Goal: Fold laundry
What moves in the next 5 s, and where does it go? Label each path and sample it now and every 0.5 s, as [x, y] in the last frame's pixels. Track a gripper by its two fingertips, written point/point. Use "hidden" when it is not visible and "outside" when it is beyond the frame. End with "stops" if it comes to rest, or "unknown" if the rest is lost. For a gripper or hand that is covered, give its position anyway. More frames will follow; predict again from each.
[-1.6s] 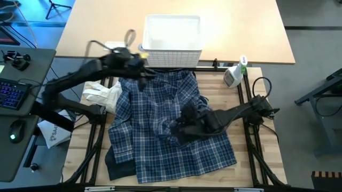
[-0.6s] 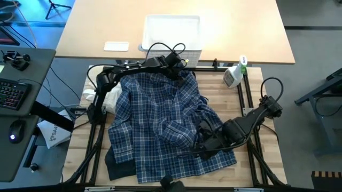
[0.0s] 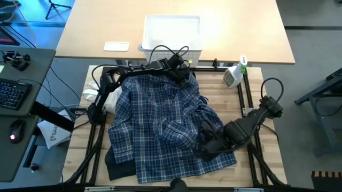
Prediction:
blue plaid shirt: [167, 128] [166, 126] [166, 125] [166, 125] [166, 125] [162, 125] [159, 125] stops
robot's left gripper: [189, 85]/[190, 85] [181, 55]/[181, 55] [177, 55]/[177, 55] [179, 58]/[179, 58] [180, 57]/[180, 57] [165, 56]/[165, 56] [167, 65]/[167, 65] [163, 63]/[163, 63] [159, 62]/[159, 62] [148, 61]/[149, 62] [162, 72]/[164, 76]
robot's right gripper: [201, 147]/[207, 144] [209, 155]/[216, 154] [219, 139]/[226, 137] [226, 145]/[231, 143] [231, 151]/[231, 151] [226, 165]/[226, 165] [193, 176]/[193, 176] [188, 177]/[188, 177] [184, 184]/[188, 181] [196, 170]/[200, 169] [192, 163]/[196, 162]

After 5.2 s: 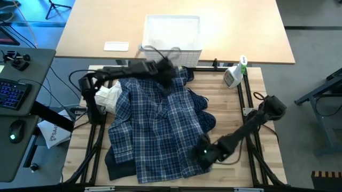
robot's left gripper: [173, 83]/[174, 87] [168, 90]/[169, 93] [168, 87]/[169, 91] [159, 95]/[159, 99] [143, 92]/[144, 96] [138, 106]/[140, 109] [143, 117]/[146, 119] [144, 119]/[148, 122] [143, 123]/[147, 125] [144, 120]/[147, 122] [135, 125]/[138, 127]
robot's right gripper: [189, 152]/[193, 152] [199, 173]/[203, 172] [189, 170]/[192, 169] [177, 154]/[180, 148] [183, 133]/[186, 130] [204, 143]/[204, 140] [192, 99]/[195, 96] [188, 77]/[195, 77] [187, 76]/[188, 76] [193, 59]/[193, 59] [201, 62]/[202, 62]

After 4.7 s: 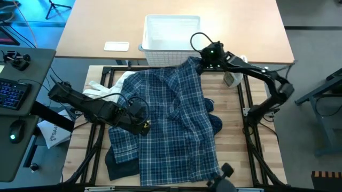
blue plaid shirt: [166, 125] [166, 126] [166, 126] [166, 126] [166, 126] [166, 126] [166, 126] [166, 126] [171, 126] [176, 127] [179, 128]
robot's left gripper: [144, 120]/[147, 122] [122, 123]/[125, 125] [110, 139]/[117, 140] [107, 137]/[116, 137] [116, 121]/[116, 121] [126, 127]/[127, 127] [112, 141]/[119, 142] [117, 138]/[121, 138] [124, 116]/[124, 116] [141, 89]/[141, 89] [137, 132]/[137, 132]
robot's right gripper: [198, 60]/[198, 60] [203, 58]/[206, 56] [193, 76]/[196, 71] [190, 94]/[193, 89] [193, 97]/[194, 92] [195, 85]/[197, 80] [191, 89]/[194, 85] [191, 88]/[194, 84] [191, 85]/[194, 81] [191, 85]/[193, 81] [182, 108]/[184, 105]

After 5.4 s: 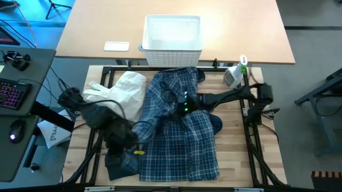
robot's left gripper: [119, 156]/[119, 156] [122, 135]/[122, 135] [112, 150]/[112, 150] [124, 142]/[124, 142] [138, 136]/[138, 136] [130, 139]/[130, 139] [133, 118]/[133, 118] [131, 133]/[131, 133] [131, 130]/[130, 134] [124, 159]/[127, 164] [123, 162]/[129, 163]
robot's right gripper: [168, 117]/[170, 116] [159, 115]/[161, 113] [155, 112]/[156, 110] [151, 110]/[151, 110] [174, 94]/[174, 94] [163, 109]/[164, 106] [150, 113]/[152, 111] [162, 117]/[161, 111] [144, 127]/[143, 120] [161, 122]/[161, 118] [178, 104]/[179, 99]

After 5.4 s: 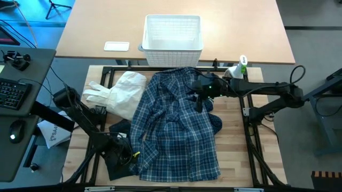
dark garment with white label: [122, 151] [122, 151] [122, 151] [122, 151] [122, 151] [122, 151] [123, 153] [126, 157] [133, 119] [122, 129] [130, 132]
robot's left gripper: [127, 160]/[131, 160] [129, 163]/[129, 163] [129, 132]/[129, 132] [121, 101]/[121, 101] [127, 134]/[130, 137] [115, 134]/[122, 139] [123, 139]/[126, 143] [124, 140]/[124, 140] [115, 97]/[115, 97] [123, 105]/[123, 105] [128, 111]/[128, 111]
robot's right gripper: [185, 99]/[186, 94] [182, 96]/[183, 92] [180, 91]/[182, 87] [179, 92]/[181, 88] [177, 92]/[178, 88] [176, 99]/[177, 95] [176, 99]/[177, 95] [175, 98]/[176, 95] [170, 93]/[170, 88] [160, 103]/[160, 95] [140, 111]/[137, 101]

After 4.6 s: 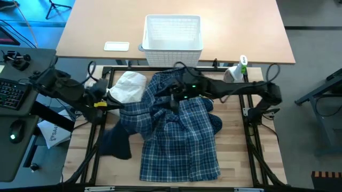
blue plaid shirt: [176, 126] [177, 126] [177, 127] [180, 124] [184, 119] [181, 124] [180, 126] [180, 126] [179, 122] [176, 117] [174, 114]
dark garment with white label: [119, 134] [133, 131] [130, 132] [133, 128] [140, 121] [143, 123] stops
robot's left gripper: [124, 107]/[124, 107] [128, 112]/[128, 112] [123, 111]/[123, 112] [112, 104]/[114, 108] [136, 102]/[138, 105] [136, 94]/[140, 97] [145, 89]/[150, 91] [153, 86]/[158, 86] [159, 74]/[160, 74] [145, 51]/[145, 51] [149, 58]/[149, 58]
robot's right gripper: [154, 105]/[154, 96] [139, 113]/[136, 104] [141, 122]/[141, 122] [155, 86]/[155, 85] [220, 59]/[220, 59] [179, 83]/[179, 83] [186, 126]/[186, 126] [198, 141]/[198, 141] [193, 120]/[193, 120] [158, 91]/[158, 91] [207, 65]/[207, 65]

